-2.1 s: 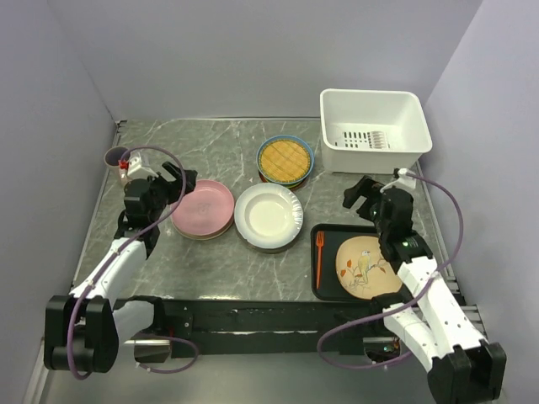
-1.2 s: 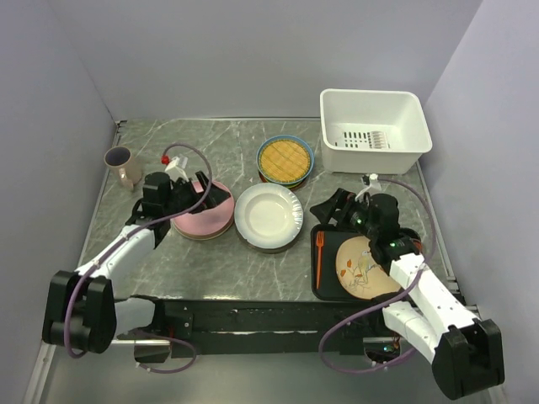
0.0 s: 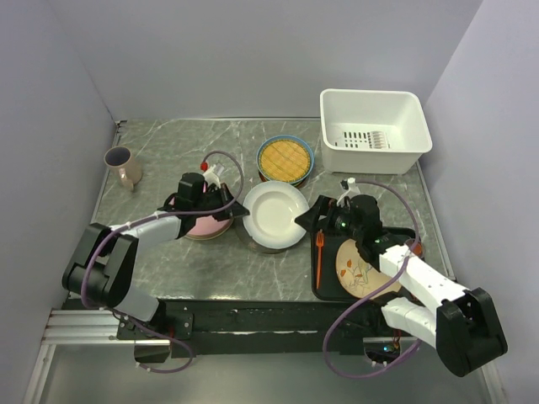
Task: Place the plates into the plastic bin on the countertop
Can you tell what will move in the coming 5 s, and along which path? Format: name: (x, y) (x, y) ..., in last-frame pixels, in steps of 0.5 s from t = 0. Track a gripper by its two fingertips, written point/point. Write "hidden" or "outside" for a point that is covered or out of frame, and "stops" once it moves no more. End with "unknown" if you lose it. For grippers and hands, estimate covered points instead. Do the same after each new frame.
large white fluted plate: (275, 215) (272, 214) (269, 212) (271, 210) (273, 213) (274, 216) (277, 220) (280, 226) (280, 215) (285, 179) (296, 142)
robot's left gripper: (248, 212)/(248, 212) (246, 209)/(246, 209) (239, 210)/(239, 210) (241, 203)/(241, 203) (242, 207)/(242, 207) (243, 208)/(243, 208) (234, 206)/(243, 205) (216, 203)/(236, 198) (208, 205)/(230, 198) (209, 205)/(231, 198) (212, 207)/(234, 200)
robot's right gripper: (296, 219)/(314, 223) (297, 221)/(315, 224) (295, 224)/(312, 227) (292, 226)/(306, 229) (290, 222)/(299, 225) (294, 224)/(294, 224) (297, 230)/(298, 230) (300, 234)/(301, 235) (301, 221)/(302, 222) (305, 186)/(307, 186) (317, 150)/(319, 151)

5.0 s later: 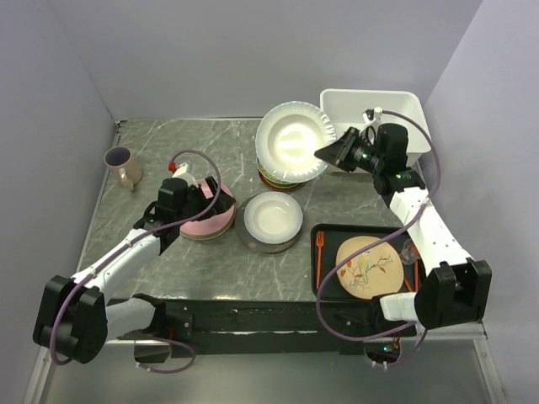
large white fluted plate: (296, 142) (316, 121) (338, 97) (348, 99) (356, 96) (358, 109) (360, 121) (358, 129) (356, 134) (357, 135) (360, 136)
robot's left gripper: (212, 207)/(234, 200) (214, 210)/(236, 203) (219, 212)/(240, 205) (224, 212)/(244, 206) (225, 215)/(245, 209) stops
robot's right gripper: (317, 153)/(318, 153) (336, 137)/(337, 138) (354, 111)/(355, 113) (362, 114)/(363, 115) (372, 111)/(372, 113) (373, 130)/(374, 131) (372, 131)/(373, 132) (370, 133)/(372, 135) (373, 127)/(377, 135) (373, 130)/(382, 144) (382, 127)/(395, 146)

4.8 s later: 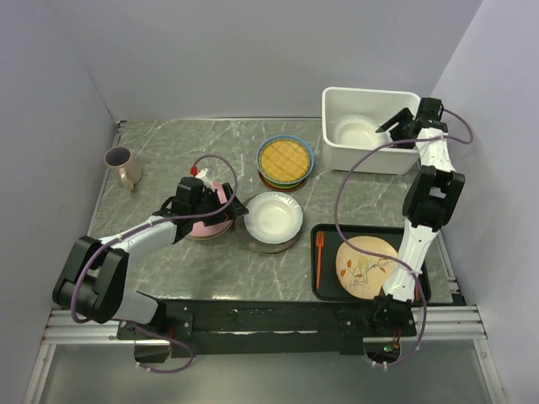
small white fluted plate: (274, 218) (274, 218) (274, 218) (274, 218) (274, 218) (274, 218) (274, 217) (283, 214) (283, 210) (278, 212) (282, 208)
robot's left gripper: (227, 217)/(247, 210) (228, 218)/(249, 212) (234, 219)/(254, 214) (226, 206)/(246, 202) (242, 226)/(262, 220) (247, 234)/(267, 226) (254, 233)/(268, 226) (263, 227)/(266, 226) (268, 219)/(268, 219) (263, 221)/(263, 221) (261, 217)/(261, 217)
robot's right gripper: (378, 133)/(389, 149) (390, 115)/(405, 135) (393, 97)/(407, 118) (363, 110)/(379, 128) (321, 156)/(341, 167) (318, 183)/(337, 193) (318, 183)/(337, 193) (317, 185)/(337, 195) (316, 186)/(336, 196) (316, 188)/(335, 198) (310, 196)/(327, 204)

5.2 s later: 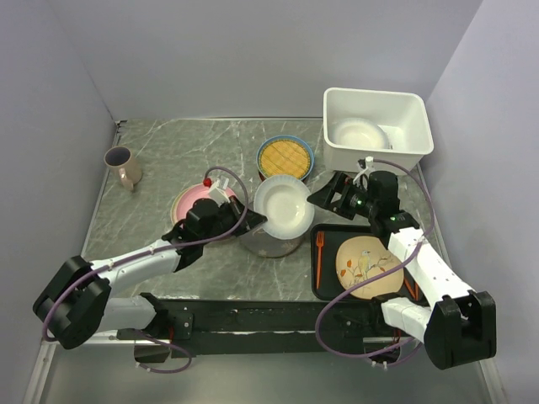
small white fluted plate: (284, 207) (291, 208) (291, 207) (290, 207) (290, 211) (291, 213) (291, 208) (295, 173) (317, 142) (339, 117) (358, 107)
robot's left gripper: (265, 217)/(266, 217) (271, 218)/(271, 217) (272, 219)/(272, 219) (269, 216)/(269, 216) (257, 213)/(268, 210) (233, 212)/(256, 206) (218, 209)/(242, 200) (219, 212)/(244, 204) (224, 216)/(248, 209) (226, 218)/(250, 211) (227, 219)/(251, 212)
robot's right gripper: (308, 198)/(325, 206) (307, 200)/(323, 207) (305, 206)/(313, 209) (309, 205)/(310, 205) (308, 209)/(309, 209) (309, 211)/(310, 211) (309, 210)/(310, 210) (314, 174)/(315, 174) (341, 128)/(342, 129) (355, 126)/(356, 127) (374, 116)/(375, 117)

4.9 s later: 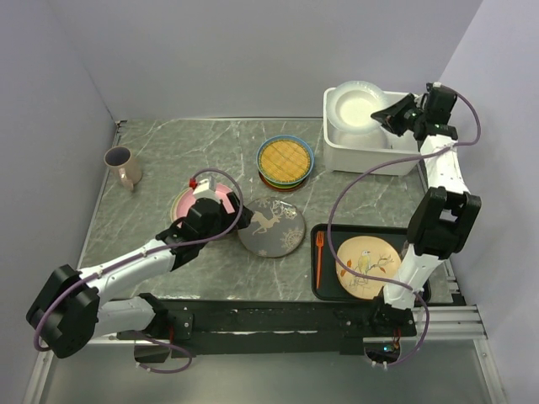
small white fluted plate: (357, 108) (363, 110) (363, 115) (361, 121) (358, 126) (357, 132) (363, 135) (369, 137) (363, 136) (358, 136) (358, 136)
robot's left gripper: (227, 219)/(251, 212) (229, 221)/(253, 215) (229, 222)/(254, 216) (229, 223)/(254, 217) (229, 224)/(254, 218) (229, 224)/(254, 218) (230, 225)/(255, 219) (231, 231)/(254, 224) (228, 234)/(251, 224) (221, 229)/(244, 218) (214, 232)/(238, 222)
robot's right gripper: (373, 116)/(374, 117) (379, 117)/(380, 119) (375, 128)/(376, 129) (374, 129)/(375, 130) (371, 133)/(372, 136) (368, 133)/(373, 142) (372, 129)/(381, 144) (382, 121)/(394, 138) (382, 97)/(397, 114) (336, 113)/(354, 126) (289, 159)/(308, 167)

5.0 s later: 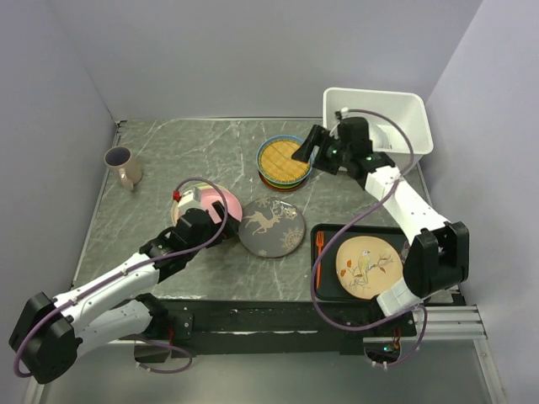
pink plate: (211, 215) (211, 216) (211, 216) (211, 216) (211, 216) (211, 216) (213, 214) (221, 207) (236, 195) (257, 179) (275, 169)
robot's left gripper: (214, 232)/(238, 221) (209, 231)/(233, 220) (201, 227)/(223, 214) (199, 225)/(220, 212) (199, 224)/(219, 212) (198, 223)/(218, 211) (198, 219)/(218, 208) (199, 217)/(219, 207) (202, 214)/(220, 204) (205, 215)/(222, 205) (209, 219)/(226, 208)
robot's right gripper: (293, 156)/(311, 164) (254, 188)/(271, 192) (240, 209)/(254, 212) (234, 216)/(247, 218) (235, 218)/(238, 218) (236, 218)/(236, 218) (237, 218)/(238, 218) (244, 208)/(244, 208) (268, 198)/(268, 198) (284, 186)/(284, 186) (305, 177)/(305, 177)

